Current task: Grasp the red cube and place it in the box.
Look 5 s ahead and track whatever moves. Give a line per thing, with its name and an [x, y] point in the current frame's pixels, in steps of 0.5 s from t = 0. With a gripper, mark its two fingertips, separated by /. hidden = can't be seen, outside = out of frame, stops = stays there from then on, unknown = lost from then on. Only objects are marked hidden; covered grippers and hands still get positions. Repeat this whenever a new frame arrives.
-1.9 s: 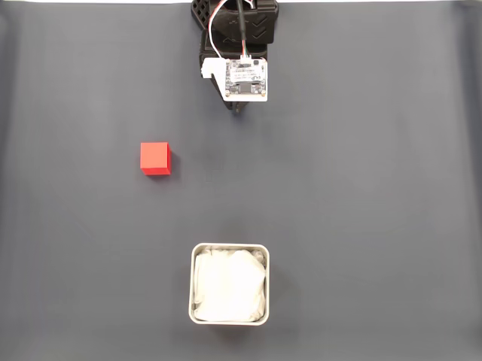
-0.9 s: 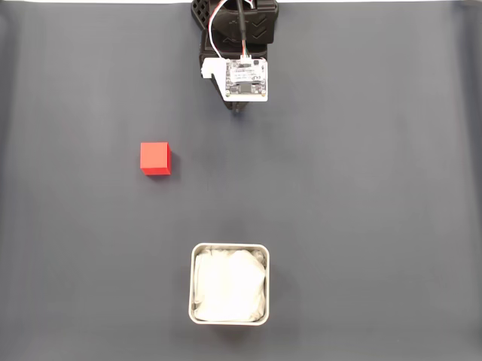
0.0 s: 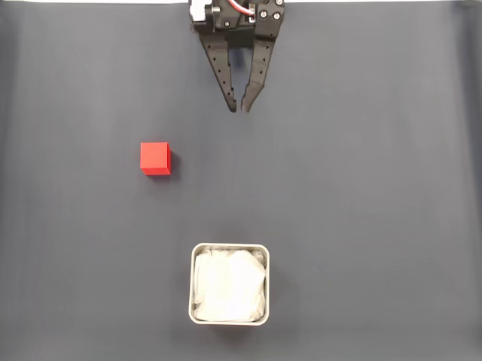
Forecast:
black robot gripper: [233, 111]/[246, 112] [189, 112]/[200, 116] [151, 107]/[160, 113] [147, 112]/[166, 123] [143, 116]/[171, 133] [138, 122]/[176, 143] [132, 130]/[177, 153] [125, 138]/[178, 163] [129, 141]/[184, 166] [131, 144]/[189, 167] [131, 145]/[193, 168]

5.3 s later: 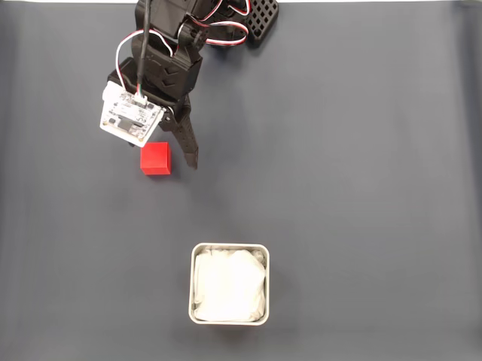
red cube: [155, 159] [155, 159] [155, 159] [159, 158] [162, 158] [160, 157] [159, 158] [158, 162] [156, 170] [162, 181] [178, 202]
black robot gripper: [131, 146]/[195, 168] [130, 150]/[196, 173] [136, 153]/[200, 174] [142, 153]/[208, 175] [146, 152]/[211, 174] [145, 152]/[176, 170] [144, 153]/[175, 171] [142, 157]/[174, 175] [141, 166]/[175, 183] [146, 179]/[182, 195] [160, 202]/[199, 216]

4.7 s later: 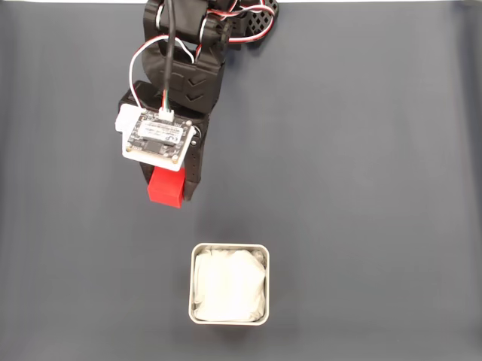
red cube: [166, 187] [186, 212] [206, 237] [222, 259] [231, 275] [233, 282] stops
black robot gripper: [149, 186]/[187, 201] [167, 213]/[207, 226] [185, 240]/[228, 251] [201, 263]/[245, 271] [210, 279]/[253, 286] [212, 286]/[254, 292] [212, 287]/[254, 293] [213, 290]/[278, 290] [213, 294]/[317, 284] stops

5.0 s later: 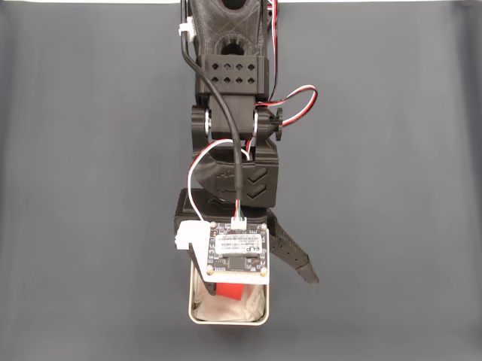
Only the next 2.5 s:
black robot gripper: [213, 294]/[317, 284] [222, 230]/[259, 227] [226, 165]/[236, 166] [228, 124]/[235, 127] [229, 109]/[236, 113] [229, 109]/[236, 112]

